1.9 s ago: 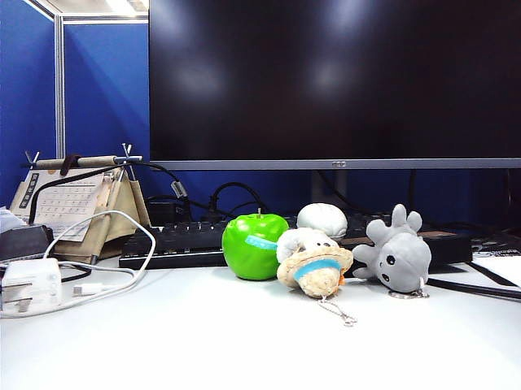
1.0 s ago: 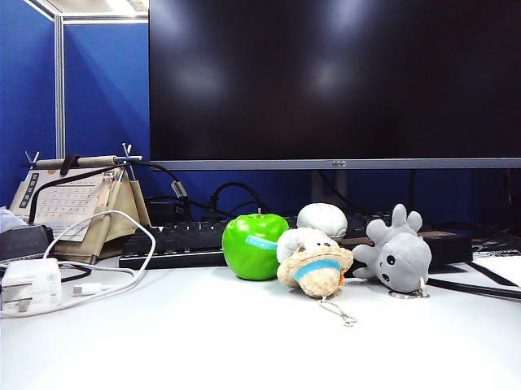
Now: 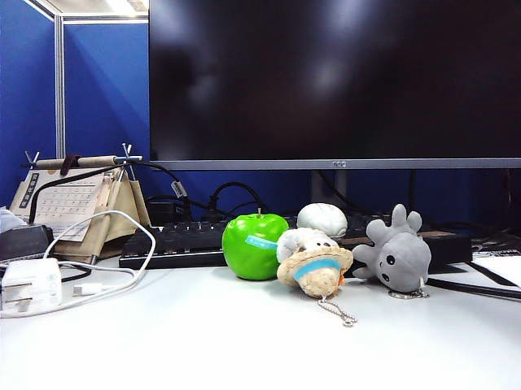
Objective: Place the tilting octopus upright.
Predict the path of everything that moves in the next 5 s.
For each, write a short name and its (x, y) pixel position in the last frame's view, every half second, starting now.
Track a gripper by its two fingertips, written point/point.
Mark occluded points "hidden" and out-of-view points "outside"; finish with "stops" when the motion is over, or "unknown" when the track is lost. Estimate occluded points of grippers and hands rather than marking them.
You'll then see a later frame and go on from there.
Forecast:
grey plush octopus: (395, 252) (395, 252) (395, 252) (395, 252) (395, 252) (395, 252) (395, 252) (396, 250) (394, 251) (414, 233) (480, 175)
robot's left gripper: outside outside (250, 67)/(251, 66) stops
robot's right gripper: outside (398, 18)/(400, 20) (394, 96)/(395, 98) (407, 154)/(426, 162) (412, 185)/(431, 193) (397, 185)/(425, 198) (387, 205)/(416, 218) (384, 213)/(410, 224) (401, 219)/(403, 220) (422, 212)/(425, 212) (484, 124)/(487, 125)

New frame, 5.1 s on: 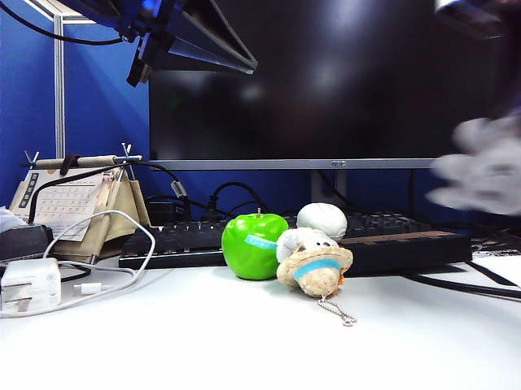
grey plush octopus: (488, 167) hidden hidden hidden (516, 275) hidden hidden hidden hidden hidden hidden
robot's left gripper: (253, 67)/(254, 66) (253, 67)/(254, 67) (253, 67)/(254, 67) (253, 67)/(253, 67) (253, 67)/(254, 66) (253, 67)/(253, 67) (252, 69)/(253, 68) (252, 69)/(253, 68) (252, 69)/(253, 68) (299, 36)/(300, 35) outside
robot's right gripper: (500, 118)/(503, 120) outside outside outside (511, 244)/outside (442, 228)/(461, 235) (439, 222)/(460, 231) outside outside outside outside

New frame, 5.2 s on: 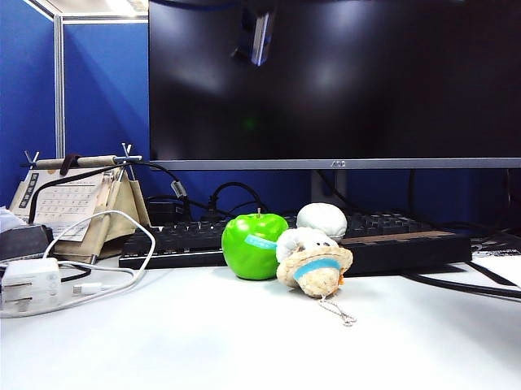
grey plush octopus: hidden hidden hidden hidden (506, 222) (507, 223) (507, 229) (502, 262) (485, 264) (475, 260) (469, 259)
robot's left gripper: outside outside outside outside outside (363, 73)/(365, 73) (371, 60)/(372, 60) stops
robot's right gripper: outside outside outside outside outside outside outside (517, 273)/(519, 271) (483, 285)/(494, 279) (454, 273)/(497, 256) (432, 229)/(469, 219)

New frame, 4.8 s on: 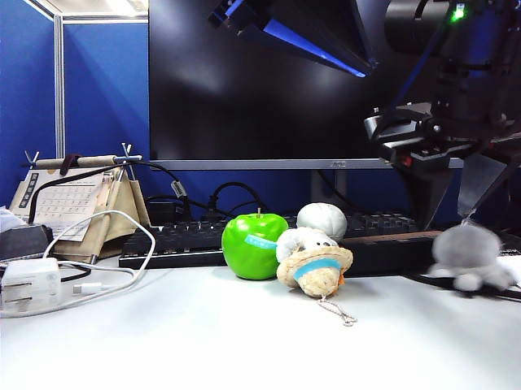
robot's left gripper: (369, 63)/(371, 62) (356, 68)/(357, 68) outside outside outside outside outside outside outside outside outside
robot's right gripper: (427, 231)/(470, 219) (421, 161)/(446, 157) outside outside stops

